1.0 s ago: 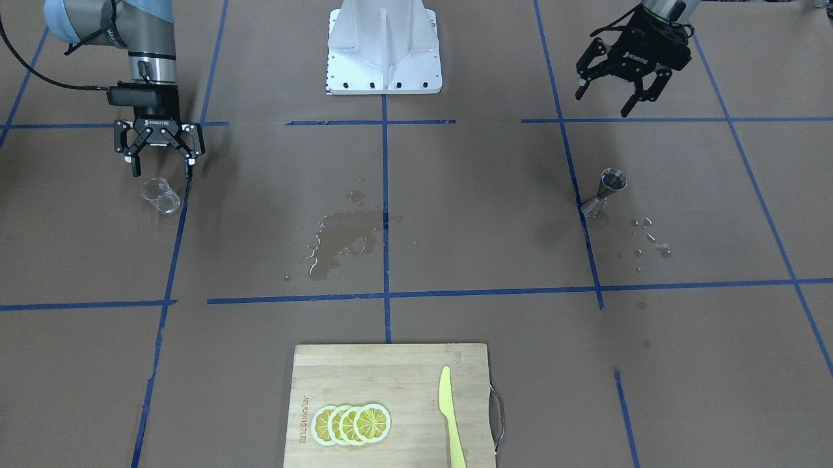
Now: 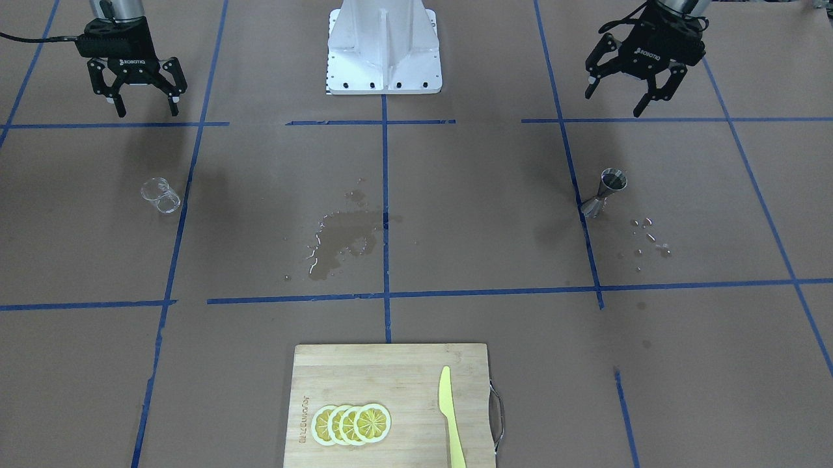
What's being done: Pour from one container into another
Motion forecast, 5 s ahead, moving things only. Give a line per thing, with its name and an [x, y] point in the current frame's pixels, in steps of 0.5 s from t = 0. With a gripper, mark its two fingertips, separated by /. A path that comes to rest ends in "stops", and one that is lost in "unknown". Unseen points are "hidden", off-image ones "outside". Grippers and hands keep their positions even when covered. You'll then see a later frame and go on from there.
robot's left gripper: [634, 116]/[590, 98] [653, 130]/[603, 113] [683, 145]/[626, 129] [723, 165]/[663, 146] [804, 192]/[738, 171] outside outside outside outside outside outside
robot's right gripper: [174, 115]/[125, 115] [152, 119]/[99, 118] [123, 120]/[66, 123] [70, 126]/[11, 137] [8, 131]/outside outside outside outside outside outside outside

